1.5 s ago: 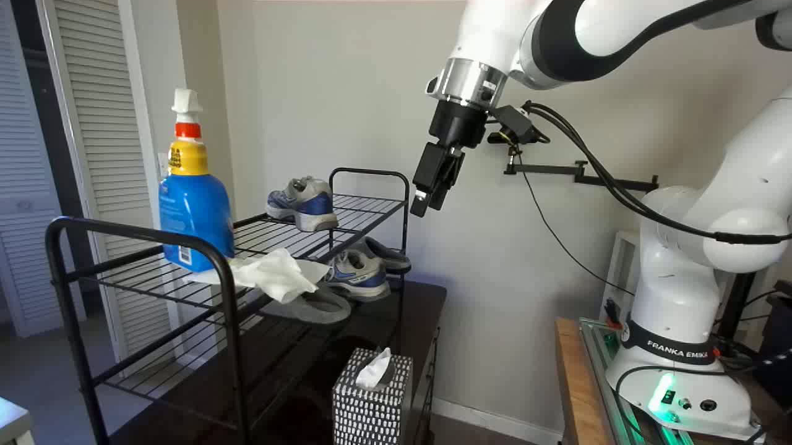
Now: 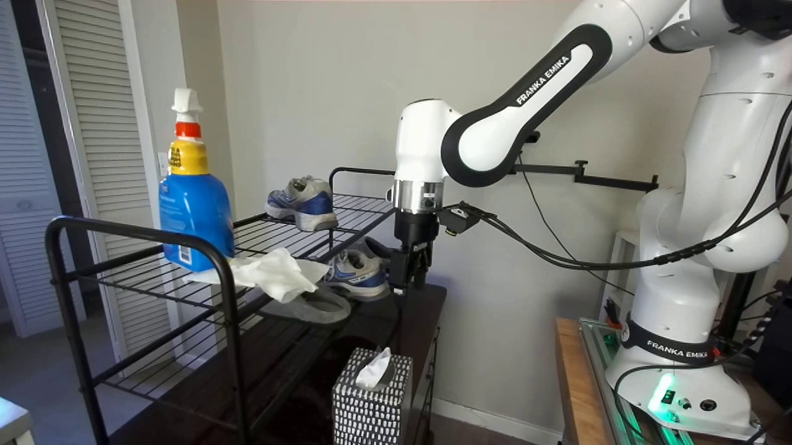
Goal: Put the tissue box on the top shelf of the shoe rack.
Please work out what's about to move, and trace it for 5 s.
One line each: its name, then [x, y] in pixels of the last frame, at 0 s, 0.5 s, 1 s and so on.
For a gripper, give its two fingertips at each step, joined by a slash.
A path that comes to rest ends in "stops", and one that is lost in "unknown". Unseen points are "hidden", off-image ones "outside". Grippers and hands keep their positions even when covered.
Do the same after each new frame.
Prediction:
black and white patterned tissue box: [372, 404] [372, 404] [372, 404] [373, 405] [374, 405] [375, 407] [375, 407] [374, 406] [374, 406] [373, 406] [399, 395]
gripper: [418, 290]/[401, 306] [401, 321]/[388, 336] [394, 344]/[381, 360] [395, 346]/[389, 360] [407, 358]/[405, 374] [414, 354]/[399, 370] [418, 344]/[393, 363] [414, 344]/[389, 363] [402, 353]/[380, 374] [387, 373]/[377, 383] [392, 383]/[391, 384]

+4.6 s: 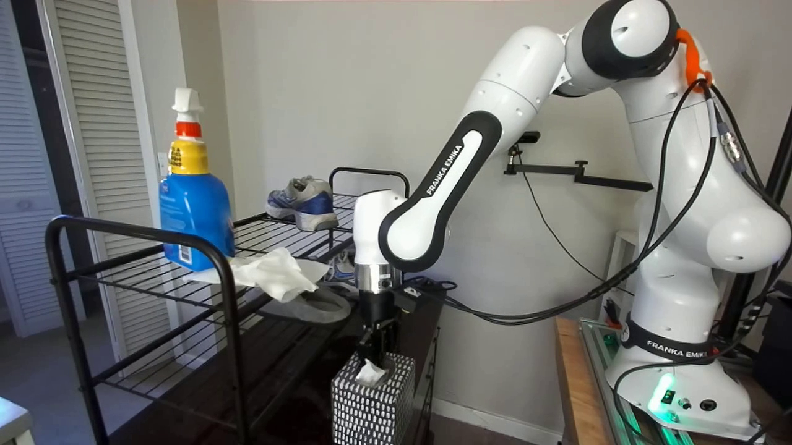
black and white patterned tissue box: [372, 405] [405, 393] [438, 380] [465, 349] [458, 252] [445, 210] [433, 210] [397, 199] [362, 189] [330, 188] [303, 199]
gripper: [386, 374]/[377, 383] [396, 385]/[395, 386] [440, 376]/[439, 378] [477, 327]/[476, 328] [471, 219]/[469, 219] [464, 203]/[462, 203] [463, 203]/[461, 203] [440, 176]/[438, 176] [397, 168]/[395, 168] [345, 175]/[343, 176] [325, 186]/[322, 186]

